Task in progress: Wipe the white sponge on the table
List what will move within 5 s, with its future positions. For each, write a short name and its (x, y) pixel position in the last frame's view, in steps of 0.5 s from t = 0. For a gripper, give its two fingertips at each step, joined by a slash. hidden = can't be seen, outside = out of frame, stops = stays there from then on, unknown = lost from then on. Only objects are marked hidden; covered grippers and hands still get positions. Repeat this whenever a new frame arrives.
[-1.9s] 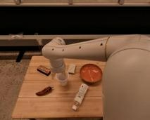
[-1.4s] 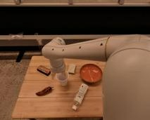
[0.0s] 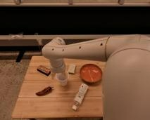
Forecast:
white sponge: (72, 69) (72, 69) (72, 69) (72, 69) (72, 69) (72, 69) (72, 69) (72, 69) (71, 69) (70, 69) (68, 70)
robot's right gripper: (53, 79)/(67, 77) (55, 75)/(69, 74) (59, 68)/(72, 67) (61, 68)/(73, 67) (63, 67)/(75, 67) (63, 67)/(75, 67) (67, 67)/(77, 67) (67, 68)/(77, 68) (67, 68)/(75, 68) (70, 68)/(71, 68) (67, 68)/(68, 68)

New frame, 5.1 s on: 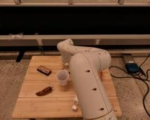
white sponge: (67, 70) (63, 70) (60, 71) (63, 72) (70, 72) (73, 70) (72, 69) (67, 68) (59, 69) (58, 72) (65, 72)
robot's right gripper: (66, 67)/(67, 67) (62, 68)/(63, 68) (58, 70)/(59, 69) (62, 71)/(63, 71) (69, 71)/(70, 70) (73, 68)/(73, 68) (71, 67)/(72, 68) (66, 67)/(67, 67) (56, 67)/(57, 67) (57, 71)/(57, 71) (65, 71)/(66, 71)

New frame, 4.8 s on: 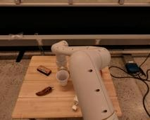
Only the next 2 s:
white sponge: (63, 73) (70, 72) (71, 70) stops
robot's right gripper: (62, 72)/(63, 72) (68, 70)/(73, 70) (64, 69)/(76, 69) (63, 68)/(76, 68) (63, 67)/(76, 66)

